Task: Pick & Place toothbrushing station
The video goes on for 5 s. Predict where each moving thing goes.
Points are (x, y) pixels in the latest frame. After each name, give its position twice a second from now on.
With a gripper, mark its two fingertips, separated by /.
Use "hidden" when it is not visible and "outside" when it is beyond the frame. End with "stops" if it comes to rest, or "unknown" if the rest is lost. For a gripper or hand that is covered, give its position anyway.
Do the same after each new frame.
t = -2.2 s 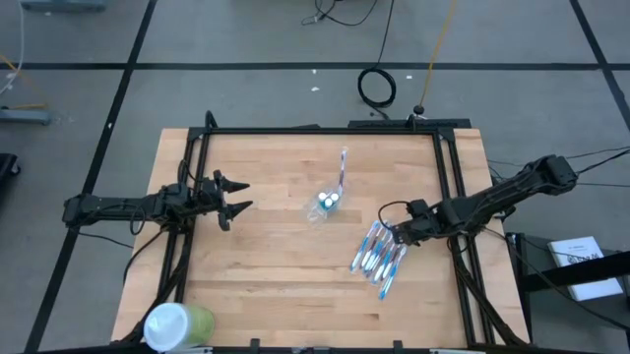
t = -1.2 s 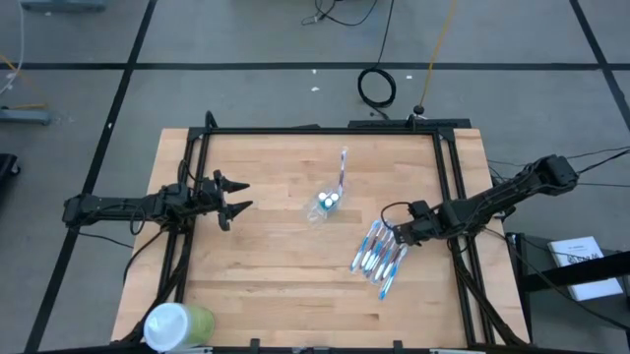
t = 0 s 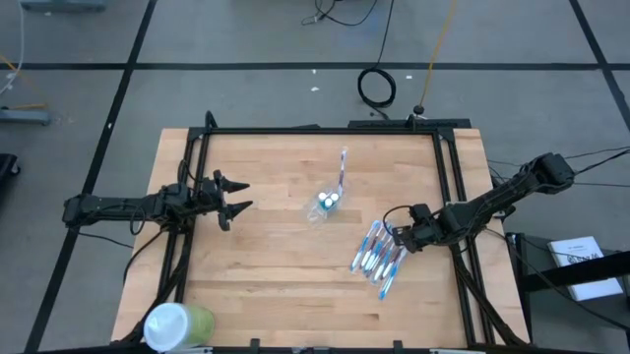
red and white toothbrush: (393, 258) (399, 257) (405, 256) (402, 256) (393, 255) (382, 247) (372, 238) (367, 230) (361, 220) (353, 206) (347, 189)
blue and white toothbrush: (393, 272) (405, 277) (418, 282) stops
robot's right gripper: (403, 238)/(410, 237) (402, 235)/(407, 234) (398, 232)/(401, 231) (391, 232)/(393, 231) (380, 233)/(382, 232) (368, 229)/(369, 227) (361, 223)/(362, 220) (357, 211)/(358, 208) (354, 200)/(356, 197) (348, 191)/(350, 188) (348, 167)/(350, 163)

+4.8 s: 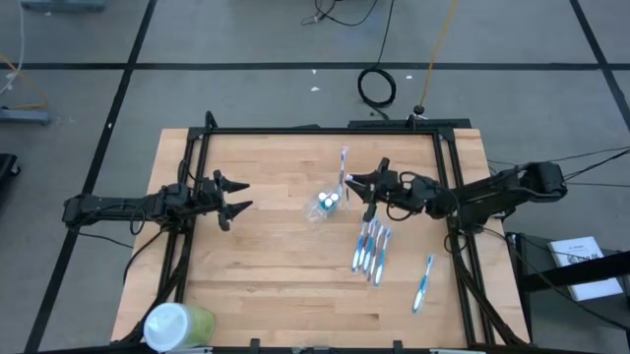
red and white toothbrush: (348, 195) (347, 177) (345, 174) (345, 174) (346, 173) (348, 172) (349, 172) (350, 171) (349, 172) (347, 174) (344, 176)
robot's right gripper: (347, 178)/(348, 174) (351, 154)/(353, 151) (346, 154)/(348, 151) (345, 157)/(346, 154) (346, 155)/(348, 153) (350, 152)/(352, 150) (352, 152)/(354, 150) (352, 152)/(354, 150) (349, 154)/(351, 153) (348, 155)/(350, 154) (345, 159)/(347, 158)

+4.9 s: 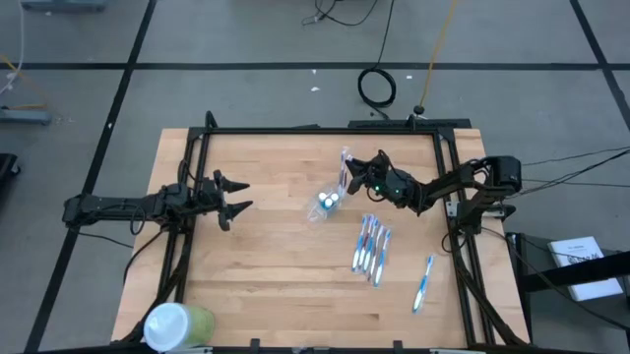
robot's right gripper: (346, 159)/(348, 157) (345, 160)/(347, 159) (344, 162)/(346, 161) (344, 162)/(346, 161) (342, 164)/(347, 160) (344, 159)/(350, 154) (348, 158)/(354, 152) (342, 201)/(343, 191) (347, 245)/(345, 233) (359, 256)/(364, 248) (374, 239)/(382, 234)

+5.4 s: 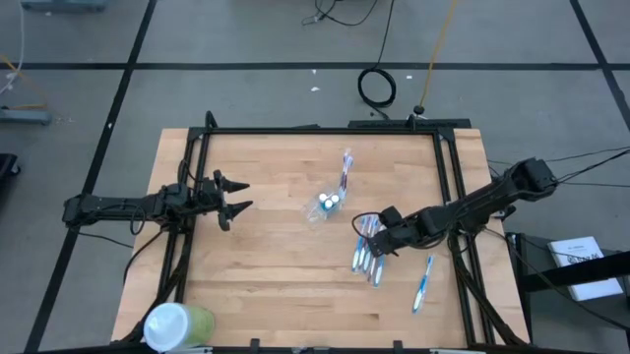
red and white toothbrush: (375, 253) (377, 250) (379, 248) (379, 247) (380, 246) (380, 245) (380, 245) (382, 244) (384, 244) (386, 244) (380, 245)
blue and white toothbrush: (381, 258) (385, 254) (389, 252) (390, 251) (390, 250) (390, 250) (390, 250) (391, 250) stops
robot's right gripper: (374, 241)/(383, 236) (380, 237)/(389, 233) (379, 235)/(388, 231) (378, 225)/(387, 221) (380, 225)/(389, 222) (379, 224)/(388, 221) (380, 223)/(387, 221) (381, 221)/(386, 220) (381, 221)/(386, 219) (381, 220)/(386, 219) (373, 221)/(377, 219)

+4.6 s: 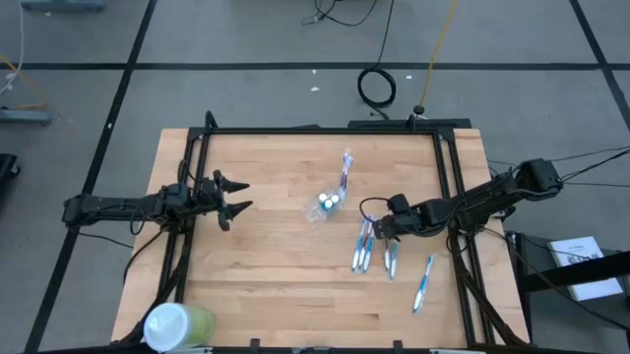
red and white toothbrush: (386, 244) (378, 246) (371, 246) (364, 247) (360, 245) (355, 243) (355, 243) (355, 243) (355, 243) (356, 242) (360, 236)
robot's right gripper: (381, 220)/(386, 219) (371, 222)/(374, 219) (367, 222)/(371, 220) (355, 224)/(358, 221) (346, 222)/(348, 218) (343, 223)/(345, 218) (336, 233)/(340, 222) (335, 231)/(339, 220) (334, 231)/(338, 223) (337, 228)/(338, 225) (337, 226)/(338, 223)

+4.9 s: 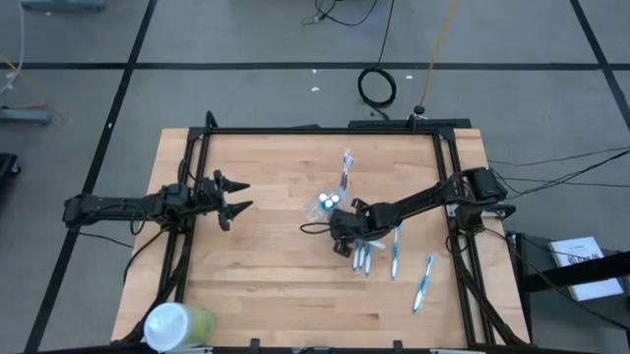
red and white toothbrush: (359, 239) (361, 222) (352, 195) (349, 180) (346, 170) (343, 171) (342, 173) (341, 178) stops
robot's right gripper: (338, 228)/(339, 225) (337, 212)/(339, 209) (340, 181)/(341, 179) (344, 159)/(346, 157) (346, 146)/(347, 144) (339, 148)/(341, 146) (337, 152)/(339, 150) (334, 159)/(336, 157) (333, 164)/(335, 162) stops

